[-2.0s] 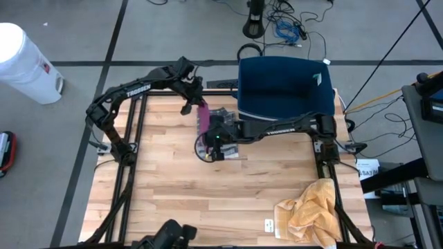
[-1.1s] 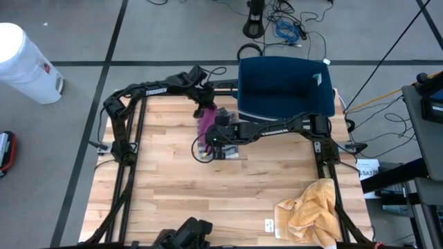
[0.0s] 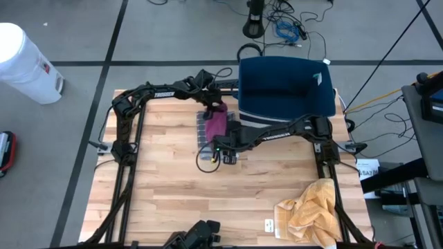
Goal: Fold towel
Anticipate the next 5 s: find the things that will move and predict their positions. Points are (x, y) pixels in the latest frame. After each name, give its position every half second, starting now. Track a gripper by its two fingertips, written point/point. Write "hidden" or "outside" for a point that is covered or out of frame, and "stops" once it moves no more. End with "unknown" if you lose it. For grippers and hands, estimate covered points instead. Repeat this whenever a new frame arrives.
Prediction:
robot's left gripper: (224, 106)/(223, 112) (226, 103)/(224, 111) (226, 98)/(226, 107) (220, 109)/(219, 117) (222, 121)/(220, 128) (218, 129)/(217, 136) (220, 126)/(217, 133) (222, 145)/(218, 153) (231, 179)/(223, 187) (241, 193)/(234, 201) (246, 198)/(239, 206)
robot's right gripper: (226, 146)/(227, 137) (230, 143)/(232, 133) (219, 151)/(219, 141) (230, 144)/(231, 137) (233, 147)/(234, 141) (244, 151)/(244, 146) (247, 157)/(248, 151) (258, 177)/(258, 171) (271, 210)/(269, 203) (288, 225)/(288, 218) (292, 233)/(291, 226)

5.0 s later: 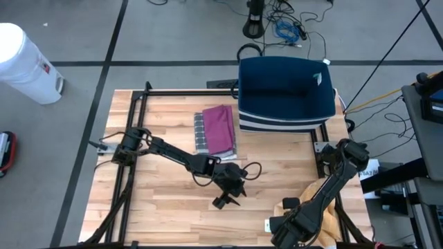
orange checked towel: (309, 216) (309, 216) (307, 215) (301, 210) (291, 202) (290, 201) (289, 201) (288, 201) (267, 189) (245, 178) (233, 172)
robot's left gripper: (246, 198)/(239, 206) (248, 198)/(242, 207) (248, 191)/(243, 200) (245, 183)/(241, 193) (253, 176)/(252, 187) (247, 171)/(246, 181) (246, 174)/(246, 177) (243, 167)/(243, 167) (213, 137)/(213, 137) (186, 127)/(186, 127) (187, 127)/(187, 127)
robot's right gripper: (292, 233)/(291, 226) (292, 225)/(291, 219) (277, 216)/(277, 216) (265, 183)/(265, 183) (259, 161)/(259, 161) (258, 160)/(258, 160) (256, 161)/(256, 161) (258, 161)/(258, 161) (253, 162)/(253, 162) (253, 181)/(251, 171) (262, 205)/(259, 196)

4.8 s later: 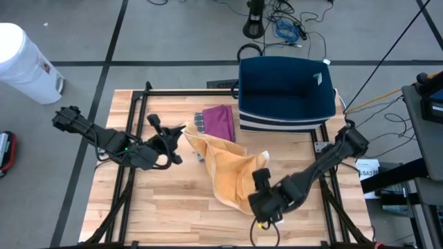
orange checked towel: (233, 172) (233, 173) (232, 173) (232, 173) (231, 171) (229, 170) (217, 155) (212, 138) (218, 133) (215, 125) (219, 141)
robot's left gripper: (186, 126)/(186, 126) (187, 128)/(187, 128) (187, 128)/(187, 128) (188, 128)/(188, 128) (189, 129)/(189, 129) (188, 128)/(188, 128) (174, 108)/(174, 108) (148, 84)/(148, 84) (139, 74)/(139, 74) (126, 63)/(126, 63) (152, 105)/(152, 105)
robot's right gripper: (258, 200)/(256, 190) (266, 212)/(263, 203) (269, 215)/(267, 206) (272, 211)/(270, 202) (265, 203)/(265, 202) (264, 197)/(264, 196) (267, 169)/(267, 169) (283, 127)/(283, 127) (291, 113)/(291, 113) (304, 97)/(304, 97) (290, 142)/(290, 142)

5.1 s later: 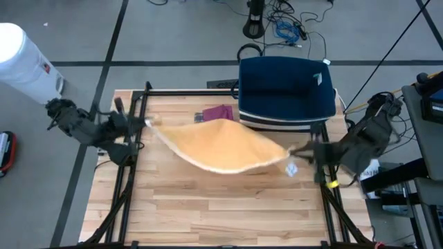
orange checked towel: (221, 145) (217, 176) (215, 201) (215, 201) (216, 203) (217, 204) (216, 204) (216, 204) (215, 203) (214, 200) (214, 198)
robot's left gripper: (156, 117)/(156, 117) (161, 167)/(161, 167) (148, 199)/(148, 199) (146, 215)/(146, 215) (150, 211)/(150, 211) (160, 209)/(160, 209) (163, 210)/(163, 211) (158, 223)/(158, 226) (149, 229)/(149, 239) (131, 233)/(131, 245) (145, 215)/(147, 226)
robot's right gripper: (287, 154)/(287, 154) (285, 204)/(285, 204) (292, 233)/(292, 233) outside (289, 239)/(289, 239) (281, 226)/(281, 226) (278, 223)/(278, 223) (278, 223)/(278, 223) (277, 220)/(277, 220) (289, 206)/(289, 206) (301, 181)/(301, 181)

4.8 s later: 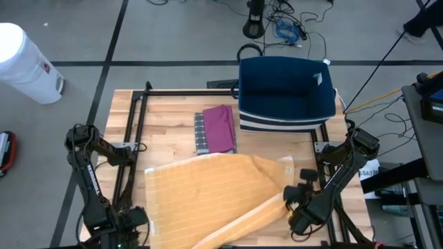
orange checked towel: (214, 198) (214, 197) (215, 197) (217, 196) (217, 196) (224, 191) (230, 185) (236, 180) stops
robot's left gripper: (136, 225)/(138, 236) (155, 208)/(157, 219) (169, 203)/(169, 214) (188, 195)/(187, 207) (189, 196)/(187, 206) (194, 190)/(192, 200) (201, 177)/(199, 186) (207, 157)/(206, 167) (203, 166)/(201, 177) (196, 175)/(194, 185) (194, 178)/(193, 188)
robot's right gripper: (300, 188)/(300, 188) (291, 182)/(291, 180) (274, 193)/(277, 181) (243, 218)/(242, 204) (224, 222)/(221, 210) (226, 216)/(223, 205) (242, 202)/(240, 191) (249, 180)/(248, 170) (235, 219)/(230, 209) (229, 232)/(222, 224) (224, 241)/(216, 233)

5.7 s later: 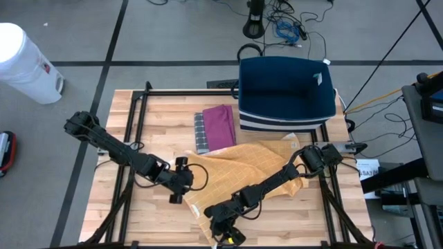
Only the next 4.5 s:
robot's left gripper: (193, 179)/(192, 190) (194, 179)/(192, 190) (194, 179)/(192, 190) (193, 179)/(192, 190) (190, 181)/(188, 191) (181, 176)/(180, 186) (179, 187)/(176, 199) (173, 182)/(171, 197) (177, 185)/(175, 198) (179, 186)/(178, 188)
robot's right gripper: (217, 245)/(212, 239) (218, 245)/(213, 239) (217, 247)/(213, 243) (214, 248)/(212, 246) (214, 244)/(214, 244) (226, 238)/(226, 238) (237, 231)/(237, 231) (242, 232)/(242, 232) stops

